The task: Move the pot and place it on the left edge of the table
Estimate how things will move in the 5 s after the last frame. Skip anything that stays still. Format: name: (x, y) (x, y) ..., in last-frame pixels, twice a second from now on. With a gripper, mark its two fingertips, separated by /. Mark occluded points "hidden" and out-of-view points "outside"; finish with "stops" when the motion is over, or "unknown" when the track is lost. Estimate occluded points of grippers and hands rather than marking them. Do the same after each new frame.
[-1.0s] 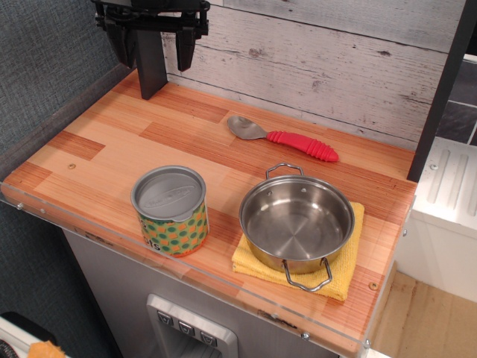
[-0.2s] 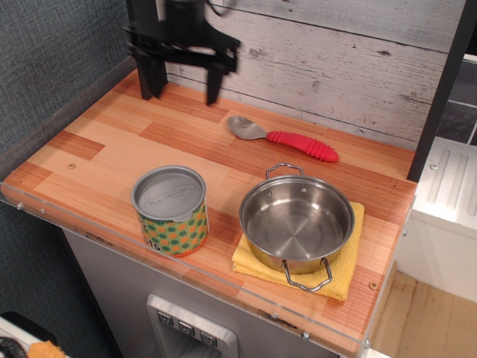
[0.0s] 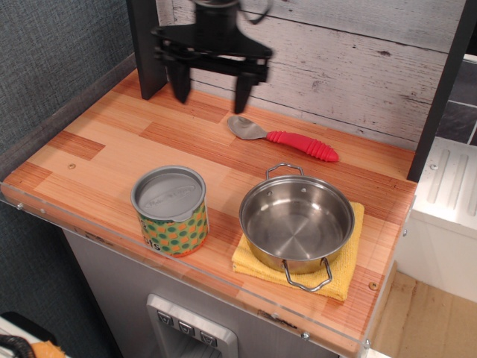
steel pot with two handles: (297, 225) (297, 225) (297, 225) (297, 225) (297, 225) (281, 214) (270, 197) (228, 147) (141, 104) (94, 102) (69, 130)
folded yellow cloth: (300, 240) (300, 240) (300, 240) (300, 240) (300, 240) (289, 239) (284, 237) stops
black robot gripper: (182, 104)/(238, 113) (250, 153)/(314, 165) (294, 198)/(362, 207) (299, 234)/(361, 247) (306, 247)/(360, 257) (314, 236)/(339, 240) (314, 210)/(327, 214) (277, 160)/(287, 163) (193, 111)/(202, 114) (140, 109)/(152, 112) (111, 134)/(124, 137)

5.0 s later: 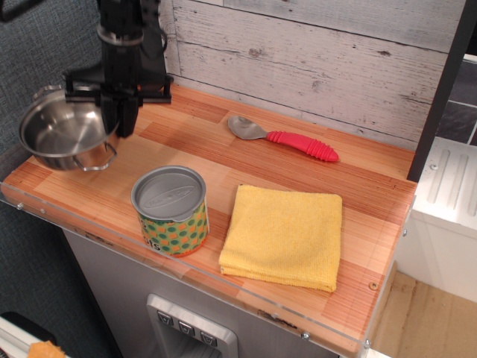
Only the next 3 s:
steel pot with two handles: (69, 130) (70, 149) (68, 155) stops
black robot gripper: (111, 134)/(124, 137) (110, 152)/(122, 156) (106, 160)/(120, 164) (91, 164)/(129, 162) (82, 146)/(136, 143) (72, 122)/(131, 119) (54, 123)/(120, 120)

